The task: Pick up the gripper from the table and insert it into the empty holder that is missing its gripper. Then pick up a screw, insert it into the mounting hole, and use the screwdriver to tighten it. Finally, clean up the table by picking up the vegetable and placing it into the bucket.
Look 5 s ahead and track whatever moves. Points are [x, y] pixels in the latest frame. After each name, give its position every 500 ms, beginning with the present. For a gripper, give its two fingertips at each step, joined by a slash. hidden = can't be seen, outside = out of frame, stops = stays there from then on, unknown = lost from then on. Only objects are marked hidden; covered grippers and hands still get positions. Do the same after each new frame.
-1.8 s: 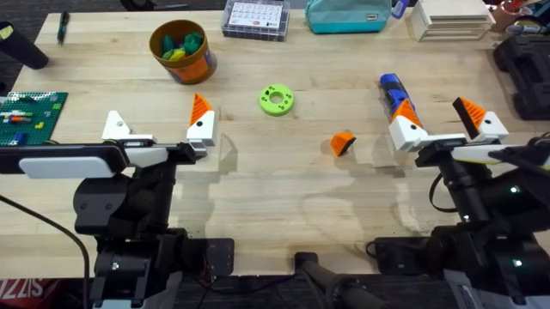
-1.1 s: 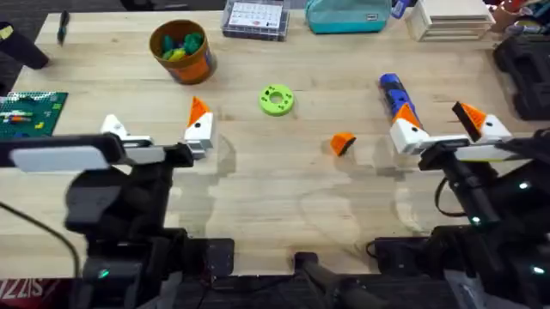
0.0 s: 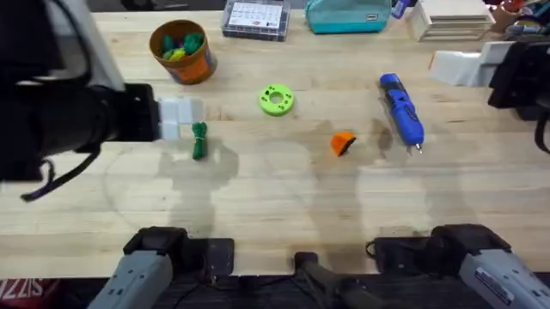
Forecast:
robot's left gripper: [126, 105]/[183, 104] [173, 133]/[213, 128] [192, 139]/[207, 136] [188, 140]/[213, 136] [177, 124]/[216, 116] [165, 89]/[207, 83] [178, 110]/[218, 110] [215, 104]/[254, 130] [224, 108]/[261, 137] [235, 115]/[268, 148] [236, 116]/[269, 150]
robot's right gripper: [435, 58]/[493, 57] [435, 58]/[493, 57] [435, 58]/[493, 57] [435, 58]/[493, 57] [435, 58]/[493, 57] [435, 58]/[493, 57] [435, 58]/[493, 57] [435, 58]/[493, 57] [435, 58]/[493, 57] [435, 58]/[493, 57] [406, 77]/[454, 74]

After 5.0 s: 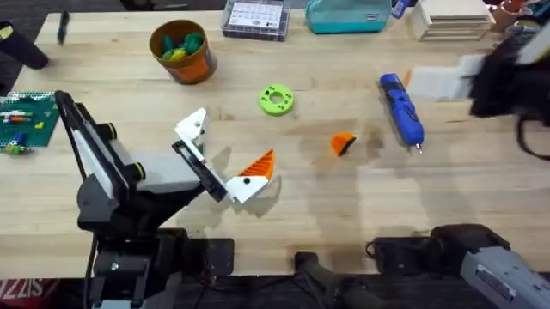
orange gripper fingertip: [343, 143] [343, 143] [343, 143] [343, 143] [343, 140] [330, 136] [299, 136] [268, 136] [245, 137] [232, 137] [228, 137]
robot's left gripper: [236, 116]/[269, 150] [236, 116]/[269, 150] [236, 116]/[269, 150] [236, 116]/[269, 150] [236, 116]/[269, 150] [237, 116]/[270, 151] [243, 121]/[273, 158] stops
robot's right gripper: [406, 77]/[454, 74] [340, 136]/[375, 120] [326, 155]/[357, 134] [326, 150]/[352, 132] [338, 146]/[338, 146] [336, 109]/[336, 109] [296, 117]/[296, 117] [275, 133]/[275, 133] [253, 134]/[253, 134] [242, 131]/[242, 131] [236, 136]/[236, 136]

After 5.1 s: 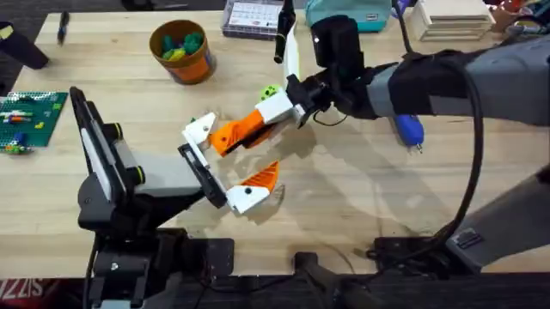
orange gripper fingertip: [228, 137] [224, 137] [223, 136] [218, 131] [212, 127] [211, 126] [214, 127] [219, 128] [223, 130] [225, 131] [222, 128]
robot's left gripper: [246, 124]/[275, 162] [247, 124]/[276, 163] [246, 124]/[275, 162] [244, 123]/[274, 160] [238, 119]/[270, 152] [237, 118]/[270, 152] [238, 119]/[270, 153] [249, 126]/[277, 165] [250, 127]/[277, 167] [250, 127]/[277, 167] [244, 122]/[274, 159]
robot's right gripper: [236, 135]/[236, 135] [231, 134]/[231, 134] [228, 132]/[228, 132] [219, 126]/[219, 126] [207, 121]/[207, 121] [206, 121]/[206, 121] [207, 122]/[209, 124] [204, 115]/[217, 132] [238, 102]/[250, 128] [283, 116]/[310, 120] [294, 91]/[323, 79]

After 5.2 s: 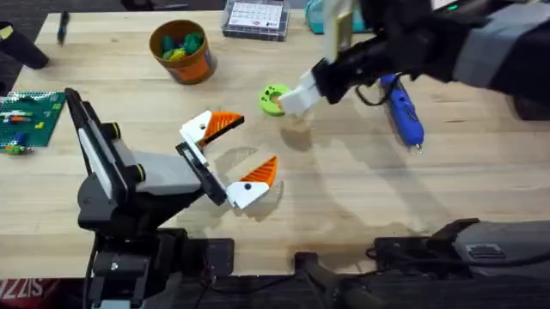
robot's right gripper: [278, 99]/[303, 78] [256, 107]/[275, 77] [254, 107]/[274, 80] [254, 95]/[268, 79] [256, 97]/[262, 90] [255, 97]/[262, 88] [256, 96]/[263, 87] [255, 92]/[263, 83] [259, 87]/[259, 87] stops

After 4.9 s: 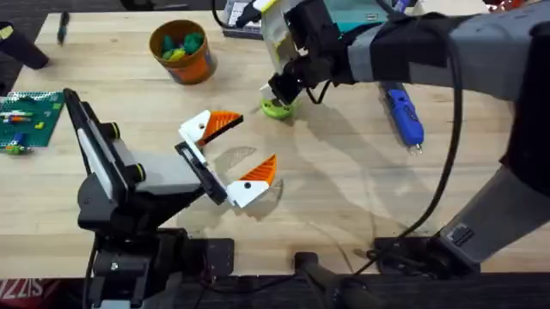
robot's right gripper: [261, 89]/[261, 89] [259, 92]/[263, 88] [258, 94]/[262, 89] [259, 95]/[263, 90] [259, 98]/[263, 93] [262, 95]/[262, 95] [260, 97]/[263, 94] [259, 87]/[263, 83] [258, 82]/[263, 77] [254, 95]/[264, 86] [256, 98]/[263, 91]

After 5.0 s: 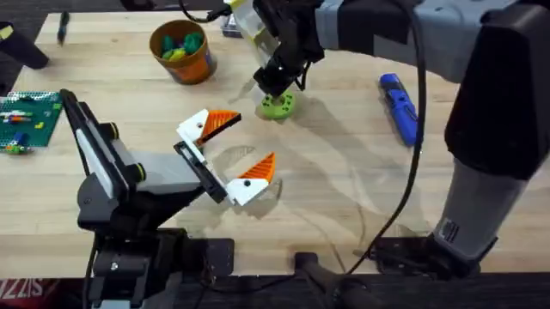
small black screw: [267, 97] hidden hidden hidden hidden hidden [272, 102] [275, 97] [275, 86] hidden hidden
robot's right gripper: [256, 98]/[263, 91] [258, 95]/[258, 95] [257, 100]/[261, 95] [258, 100]/[262, 95] [259, 101]/[263, 96] [262, 98]/[262, 98] [266, 100]/[266, 100] [267, 88]/[267, 88] [266, 69]/[266, 69] [223, 78]/[223, 78] [189, 105]/[189, 105]

